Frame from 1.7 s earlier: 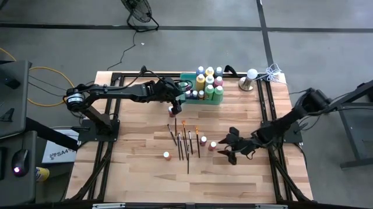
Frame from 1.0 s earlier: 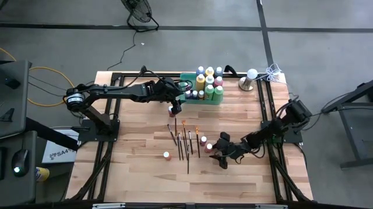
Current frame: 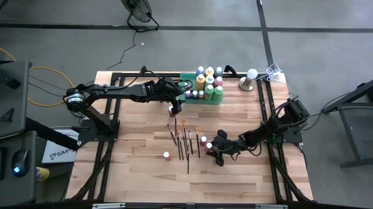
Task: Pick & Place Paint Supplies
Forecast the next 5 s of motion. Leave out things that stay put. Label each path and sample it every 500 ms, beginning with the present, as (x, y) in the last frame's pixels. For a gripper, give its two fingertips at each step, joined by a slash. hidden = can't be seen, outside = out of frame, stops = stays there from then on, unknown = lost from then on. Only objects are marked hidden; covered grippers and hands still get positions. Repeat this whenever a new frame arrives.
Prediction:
red paint bottle: (208, 147) (208, 147) (209, 143) (213, 129) (207, 119) (197, 114) (191, 113) (190, 112) (189, 112) (191, 106) (191, 89)
robot's left gripper: (183, 93)/(185, 100) (183, 93)/(185, 100) (184, 96)/(186, 103) (187, 97)/(189, 105) (193, 104)/(193, 112) (191, 103)/(190, 111) (190, 106)/(189, 114) (192, 106)/(191, 114) (192, 108)/(191, 112) (190, 104)/(190, 109) (188, 82)/(189, 87)
robot's right gripper: (206, 153)/(207, 146) (206, 151)/(207, 147) (209, 152)/(209, 148) (213, 134)/(214, 131) (205, 123)/(206, 120) (193, 120)/(194, 116) (188, 118)/(189, 114) (188, 116)/(189, 113) (189, 117)/(190, 113) (195, 121)/(198, 113) (200, 122)/(204, 114)

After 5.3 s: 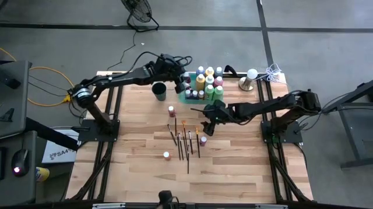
purple paint bottle: (203, 141) (203, 141) (203, 141) (203, 141) (203, 141) (203, 141) (203, 141) (203, 141) (203, 141) (203, 141) (200, 133)
robot's left gripper: (187, 73)/(188, 77) (185, 72)/(187, 75) (189, 73)/(190, 76) (189, 73)/(190, 77) (190, 73)/(191, 78) (186, 71)/(188, 76) (178, 79)/(179, 83) (177, 87)/(178, 92) (177, 90)/(178, 94) (177, 90)/(178, 94) (179, 94)/(179, 98)
robot's right gripper: (201, 123)/(204, 114) (200, 125)/(204, 117) (200, 124)/(205, 116) (200, 124)/(205, 116) (200, 125)/(205, 117) (207, 124)/(212, 115) (217, 138)/(222, 129) (209, 148)/(212, 139) (201, 149)/(204, 140) (201, 145)/(203, 140) (200, 140)/(201, 136)

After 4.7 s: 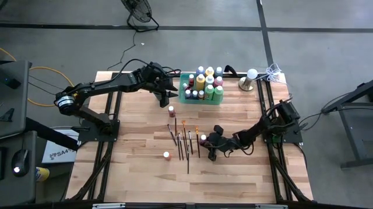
purple paint bottle: (203, 140) (198, 127) (191, 119) (189, 114) (189, 115) (189, 114) (188, 102) (183, 85) (181, 80) stops
robot's left gripper: (177, 90)/(178, 95) (184, 102)/(183, 107) (187, 107)/(184, 117) (191, 106)/(189, 116) (191, 108)/(190, 115) (191, 110)/(190, 114) (189, 98)/(189, 102) (184, 82)/(185, 86) (182, 75)/(183, 79) (186, 72)/(187, 76) (185, 72)/(186, 76)
robot's right gripper: (201, 144)/(202, 140) (197, 133)/(199, 130) (189, 123)/(191, 120) (188, 120)/(190, 116) (188, 120)/(189, 116) (188, 121)/(190, 116) (197, 121)/(200, 114) (198, 125)/(201, 118) stops

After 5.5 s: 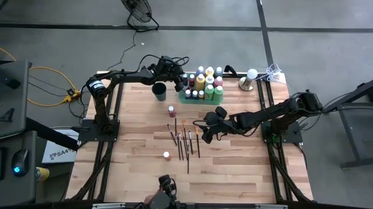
pink paint bottle: (171, 111) (171, 111) (171, 111) (171, 111) (171, 111) (171, 111) (171, 111) (171, 111) (171, 111) (176, 100) (180, 92)
robot's left gripper: (184, 73)/(186, 78) (182, 71)/(185, 77) (172, 79)/(173, 86) (164, 100)/(164, 107) (169, 103)/(169, 110) (169, 104)/(169, 111) (172, 104)/(172, 111) (172, 105)/(172, 112) (173, 106)/(174, 110) (178, 96)/(179, 101) (181, 86)/(182, 91)
robot's right gripper: (199, 127)/(203, 120) (200, 127)/(203, 120) (195, 132)/(198, 125) (196, 135)/(199, 127) (197, 135)/(200, 129) (205, 132)/(208, 125) (215, 130)/(218, 124) stops

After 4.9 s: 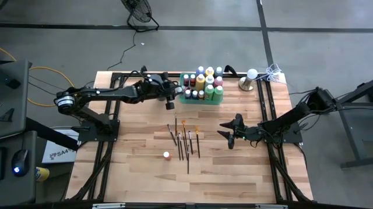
robot's left gripper: (181, 87)/(182, 91) (182, 86)/(184, 90) (182, 89)/(183, 93) (183, 88)/(184, 92) (183, 91)/(184, 95) (183, 90)/(185, 96) (177, 85)/(179, 93) (163, 120)/(160, 128) (166, 140)/(161, 148) (170, 149)/(165, 156) (170, 146)/(165, 154)

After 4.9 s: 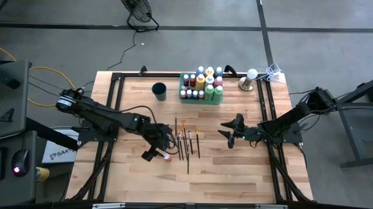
orange paint bottle: (167, 157) (167, 157) (168, 156) (169, 156) (168, 154) (167, 152) (169, 136) (175, 98) (180, 85) (183, 83) (183, 85)
robot's left gripper: (170, 148)/(164, 156) (168, 147)/(162, 155) (170, 152)/(165, 159) (171, 152)/(165, 160) (171, 153)/(166, 160) (170, 154)/(167, 158) (170, 137)/(168, 141) (175, 96)/(175, 101) (178, 80)/(179, 84) (183, 84)/(184, 88) (182, 81)/(183, 85)

